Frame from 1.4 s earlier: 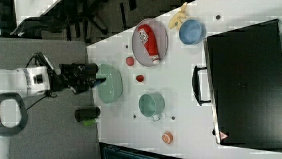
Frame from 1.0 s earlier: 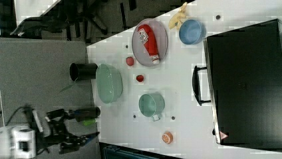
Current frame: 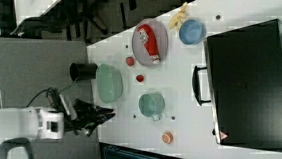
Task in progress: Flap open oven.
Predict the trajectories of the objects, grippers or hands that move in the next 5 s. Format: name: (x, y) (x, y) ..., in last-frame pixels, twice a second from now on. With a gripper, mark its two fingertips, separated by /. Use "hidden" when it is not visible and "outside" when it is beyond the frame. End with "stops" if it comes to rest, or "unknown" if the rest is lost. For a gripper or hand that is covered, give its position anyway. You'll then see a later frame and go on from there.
oven door with black handle: (208, 85) (208, 85) (208, 85) (208, 85) (208, 85) (206, 85) (204, 85) (202, 85) stops
robot gripper: (115, 114)/(114, 110) (148, 107)/(145, 103) (172, 92)/(169, 89) (188, 89)/(185, 87) (204, 87)/(201, 85) (205, 86)/(202, 84) (198, 85)/(197, 83) (194, 85)/(193, 83) (193, 87)/(192, 85) (192, 88)/(190, 86) (182, 86)/(181, 85)

